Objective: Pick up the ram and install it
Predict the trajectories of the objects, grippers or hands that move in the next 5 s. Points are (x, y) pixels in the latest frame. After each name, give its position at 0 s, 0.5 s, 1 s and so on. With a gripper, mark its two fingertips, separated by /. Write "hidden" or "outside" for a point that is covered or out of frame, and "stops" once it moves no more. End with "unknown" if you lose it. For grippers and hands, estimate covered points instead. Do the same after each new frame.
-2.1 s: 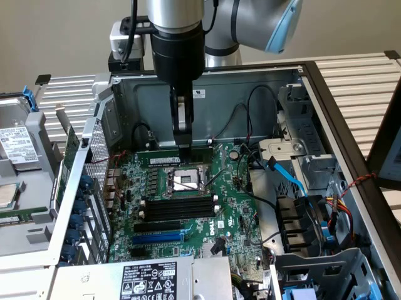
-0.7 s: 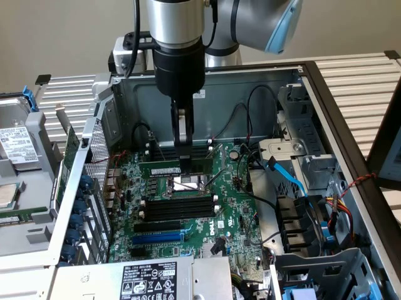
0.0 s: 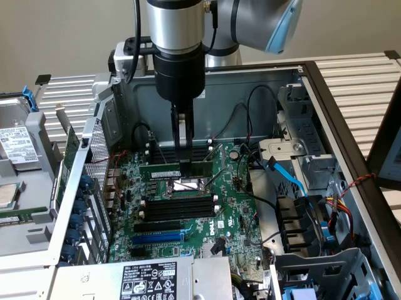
green RAM stick: (176, 171) (176, 175) (176, 178) (176, 180) (177, 183) (177, 184) (177, 187) (177, 190) (178, 193) stops
black robot gripper: (185, 176)/(185, 173) (186, 180)/(185, 177) (186, 183)/(186, 180) (186, 184)/(186, 182) (186, 186)/(186, 184) (186, 188)/(186, 186) (186, 191)/(186, 189) (186, 194)/(186, 191) (187, 196)/(187, 194) stops

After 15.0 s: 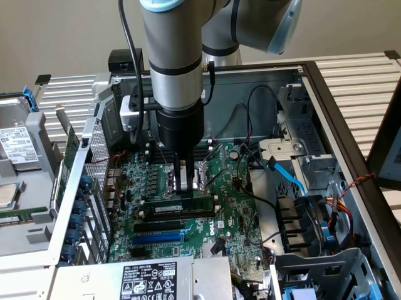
black robot gripper: (187, 211)/(187, 208) (186, 211)/(186, 207) (185, 212)/(184, 206) (184, 209)/(184, 202) (184, 204)/(183, 198) (183, 200)/(183, 195) (182, 199)/(182, 196) stops

